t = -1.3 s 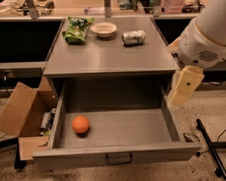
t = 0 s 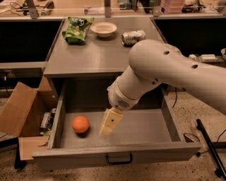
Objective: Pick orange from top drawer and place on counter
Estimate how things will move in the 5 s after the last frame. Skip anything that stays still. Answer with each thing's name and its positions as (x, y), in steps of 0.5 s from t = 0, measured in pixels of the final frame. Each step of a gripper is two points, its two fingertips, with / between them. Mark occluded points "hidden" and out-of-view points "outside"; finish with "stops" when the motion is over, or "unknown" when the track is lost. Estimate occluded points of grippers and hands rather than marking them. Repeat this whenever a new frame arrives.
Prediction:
robot gripper: (103, 137)/(107, 89) (97, 135)/(101, 91) (90, 133)/(95, 92) (84, 133)/(88, 93) (77, 134)/(81, 94) (72, 135)/(77, 96) (73, 138)/(78, 99) (73, 140)/(78, 102) (73, 137)/(77, 109) (73, 133)/(76, 115) (76, 131)/(78, 113)

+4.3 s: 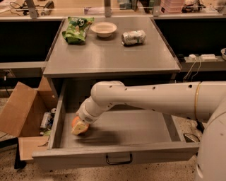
orange: (81, 124) (81, 123) (84, 119) (90, 106) (93, 90) (96, 73) (97, 55) (95, 52) (91, 44) (89, 44) (87, 48)
robot gripper: (73, 133)/(76, 114) (75, 132)/(77, 114) (78, 128)/(80, 110) (82, 115)/(85, 96) (86, 100)/(89, 80) (89, 83)/(92, 62) (91, 65)/(92, 44) (89, 62)/(90, 42) (84, 53)/(87, 34) (81, 52)/(84, 36) (81, 56)/(84, 40)

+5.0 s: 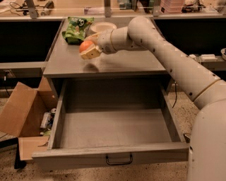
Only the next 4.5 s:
orange: (87, 48) (89, 50) (91, 51) (93, 51) (94, 52) (94, 52) (95, 52) (95, 51) (97, 51) (98, 51)
robot gripper: (81, 56)/(84, 40) (83, 57)/(86, 42) (84, 57)/(89, 43) (86, 57)/(90, 44) (87, 58)/(91, 44) (87, 58)/(92, 44) (88, 58)/(93, 44) (88, 60)/(95, 42) (88, 65)/(103, 37) (90, 61)/(107, 33)

